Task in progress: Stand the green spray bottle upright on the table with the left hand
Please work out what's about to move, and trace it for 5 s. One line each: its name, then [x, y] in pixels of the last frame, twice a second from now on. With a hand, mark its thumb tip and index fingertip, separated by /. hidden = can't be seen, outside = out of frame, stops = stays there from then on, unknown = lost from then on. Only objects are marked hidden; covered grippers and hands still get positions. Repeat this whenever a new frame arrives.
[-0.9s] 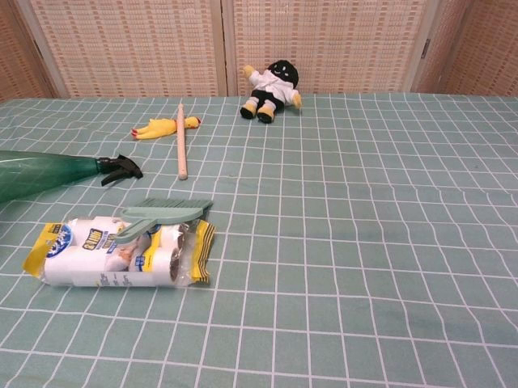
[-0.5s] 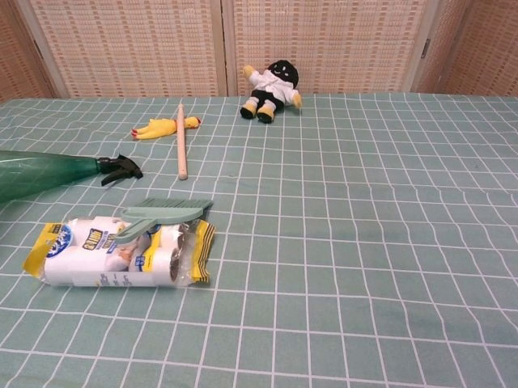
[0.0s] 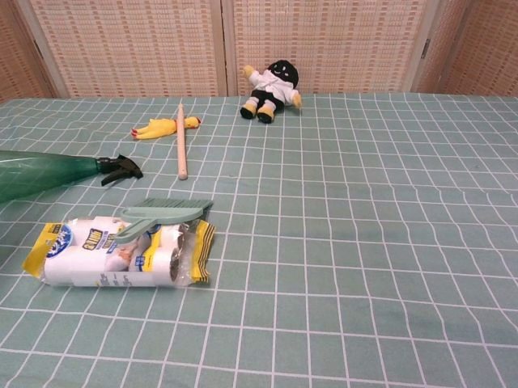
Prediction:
green spray bottle: [45, 173] [45, 173] [45, 173] [45, 173] [45, 173] [45, 173] [45, 175] [45, 179] [62, 152] [79, 102] [79, 98]
left robot hand: outside [96, 174]/[112, 108] [95, 172]/[118, 114] [86, 170]/[111, 116] [80, 173]/[95, 120] [77, 179]/[89, 130] [75, 185]/[85, 142] [75, 188]/[80, 155] [92, 151]/[96, 120] [82, 74]/[70, 45] [69, 59]/[51, 30]

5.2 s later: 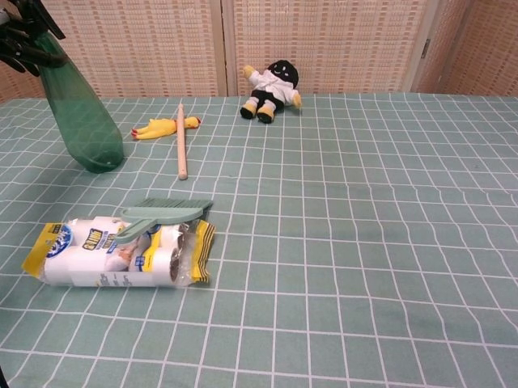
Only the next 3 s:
green spray bottle: [78, 101] [85, 102] [88, 102] [85, 102] stops
left robot hand: [65, 60]/[44, 31] [78, 63]/[56, 28] [88, 68]/[62, 25] [89, 73]/[58, 23] [80, 75]/[51, 28] [52, 84]/[26, 39] [26, 93]/[2, 48]

